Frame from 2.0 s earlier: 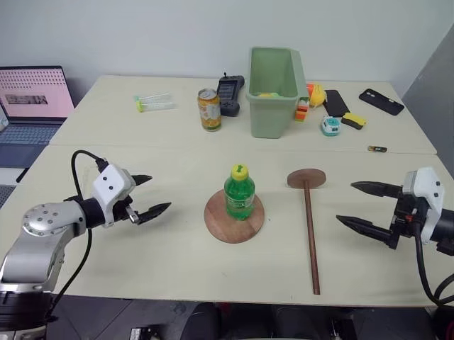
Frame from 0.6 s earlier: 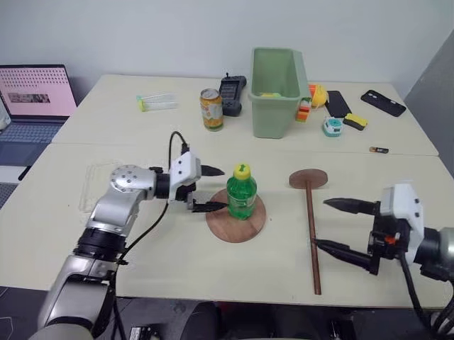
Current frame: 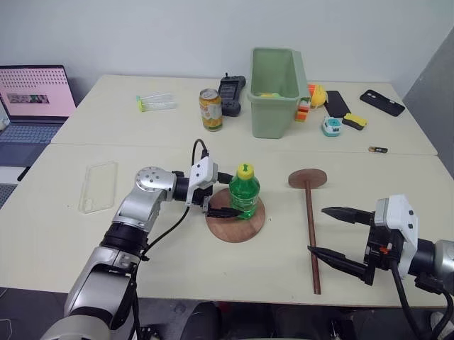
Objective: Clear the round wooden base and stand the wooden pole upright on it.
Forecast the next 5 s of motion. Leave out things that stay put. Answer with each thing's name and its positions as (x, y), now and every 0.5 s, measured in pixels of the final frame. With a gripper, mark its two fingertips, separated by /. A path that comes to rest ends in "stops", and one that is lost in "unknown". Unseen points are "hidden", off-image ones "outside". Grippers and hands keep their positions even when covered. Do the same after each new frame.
green plastic bottle with yellow cap: (244, 192) (247, 189) (194, 160) (106, 131) (72, 151) (76, 150) (80, 153) (87, 150) (106, 150) (126, 150) (126, 150)
left gripper: (244, 212)/(240, 181) (253, 208)/(247, 181) (208, 175)/(193, 159) (125, 139)/(100, 134) (91, 154)/(67, 152) (97, 153)/(70, 150) (105, 152)/(70, 147) (107, 152)/(72, 146) (111, 132)/(75, 125) (116, 112)/(79, 103) (161, 188)/(147, 161)
right gripper: (307, 247)/(321, 210) (302, 246)/(315, 209) (289, 233)/(303, 196) (272, 220)/(284, 181) (262, 224)/(270, 182) (263, 228)/(271, 186) (264, 230)/(271, 189) (265, 232)/(272, 190) (270, 230)/(276, 189) (275, 228)/(281, 188) (293, 220)/(306, 185)

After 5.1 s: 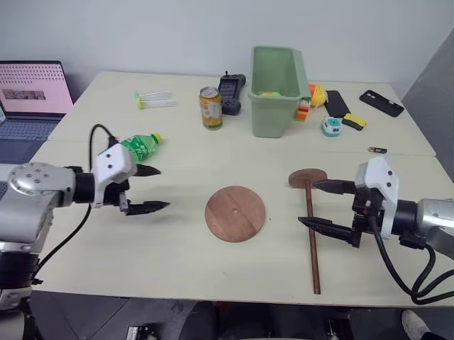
wooden pole with disc top: (309, 214) (309, 214) (309, 214) (309, 213) (294, 191) (256, 136) (228, 114) (225, 132) (222, 138) (224, 143) (225, 149)
left gripper: (170, 203)/(161, 173) (208, 223)/(211, 185) (227, 227)/(231, 186) (230, 227)/(235, 187) (221, 229)/(223, 190) (200, 235)/(195, 198) (190, 237)/(183, 202) (195, 240)/(187, 204) stops
right gripper: (297, 218)/(311, 184) (294, 200)/(317, 185) (291, 197)/(314, 185) (292, 199)/(308, 188) (281, 183)/(289, 174) (240, 142)/(248, 135) (211, 128)/(219, 123) (210, 143)/(217, 138) (208, 148)/(215, 144) (210, 154)/(218, 149) (212, 160)/(220, 155)

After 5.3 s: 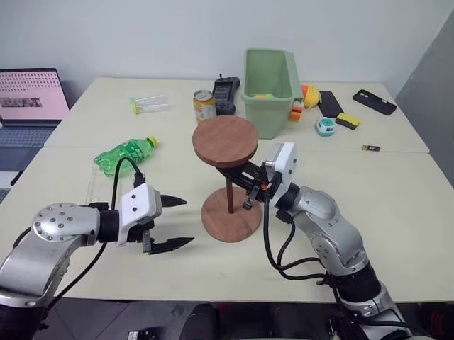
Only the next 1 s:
left gripper: (194, 238)/(187, 203) (197, 234)/(189, 199) (199, 228)/(189, 193)
right gripper: (214, 164)/(221, 159) (217, 186)/(227, 171) (236, 205)/(245, 182)

